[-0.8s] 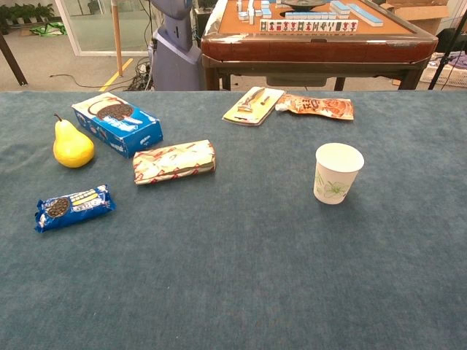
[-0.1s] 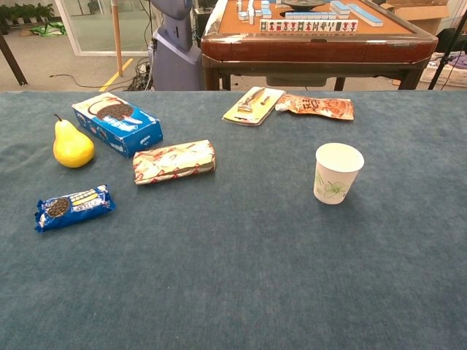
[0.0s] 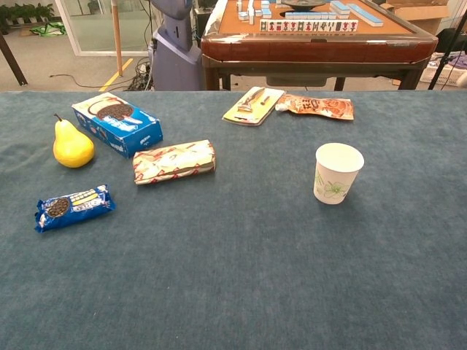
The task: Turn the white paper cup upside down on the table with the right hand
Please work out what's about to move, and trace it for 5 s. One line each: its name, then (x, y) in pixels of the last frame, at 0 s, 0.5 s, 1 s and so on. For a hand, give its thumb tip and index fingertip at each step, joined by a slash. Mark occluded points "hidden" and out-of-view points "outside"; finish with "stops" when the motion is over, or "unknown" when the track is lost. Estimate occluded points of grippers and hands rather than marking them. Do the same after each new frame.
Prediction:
white paper cup: (336, 172) (336, 172) (336, 172) (336, 172) (336, 171) (348, 153) (338, 159) (322, 158) (317, 152) stops
five-fingered robot hand: outside (376, 167)/(343, 115) (352, 179)/(317, 131) (346, 186)/(314, 139) (341, 176)/(322, 149) (354, 158)/(333, 141) (348, 174)/(310, 146) (342, 175)/(297, 120) (358, 150)/(330, 111) (345, 156)/(323, 126) (339, 159)/(322, 135)

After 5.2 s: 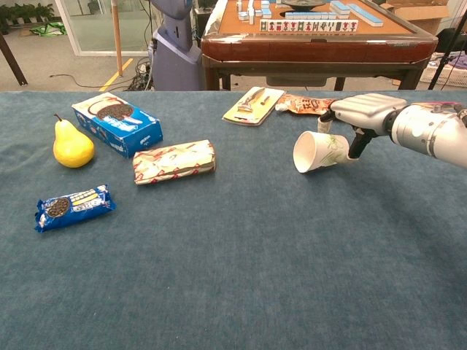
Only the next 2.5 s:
white paper cup: (320, 151) (332, 139) (332, 139) (322, 142) (313, 154) (313, 154)
five-fingered robot hand: (339, 158)/(323, 137) (350, 139)/(328, 125) (346, 133)/(323, 120) (341, 141)/(285, 116) (358, 125)/(309, 84) (436, 109)/(410, 64)

